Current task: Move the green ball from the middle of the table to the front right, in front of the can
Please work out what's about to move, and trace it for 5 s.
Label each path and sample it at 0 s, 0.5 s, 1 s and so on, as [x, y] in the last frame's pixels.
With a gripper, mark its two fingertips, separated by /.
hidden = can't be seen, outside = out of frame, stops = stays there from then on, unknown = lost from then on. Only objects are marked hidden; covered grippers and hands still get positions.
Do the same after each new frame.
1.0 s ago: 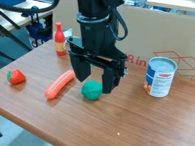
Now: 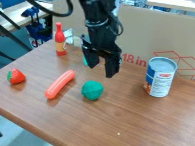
green ball: [92, 90] [92, 90] [92, 90] [92, 90] [92, 90] [91, 91] [89, 92] [85, 92] [83, 93] [89, 102] [101, 118]
black robot gripper: [92, 68]/[109, 77] [98, 73]/[114, 79] [98, 73]/[114, 78] [93, 77]/[109, 84] [93, 82]/[109, 89] [91, 82]/[107, 89] [86, 81]/[103, 87] [79, 83]/[96, 87] [78, 91]/[95, 94] [87, 100]/[101, 104] [102, 116]/[113, 120]

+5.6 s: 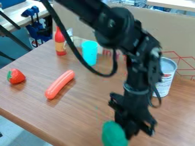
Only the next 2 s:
green ball: [115, 137] [135, 138] [160, 142] [158, 144] [157, 144]
black robot gripper: [120, 134]/[128, 139] [139, 134]/[147, 139] [162, 136]/[171, 142] [154, 137]/[173, 145] [146, 111]/[173, 123]

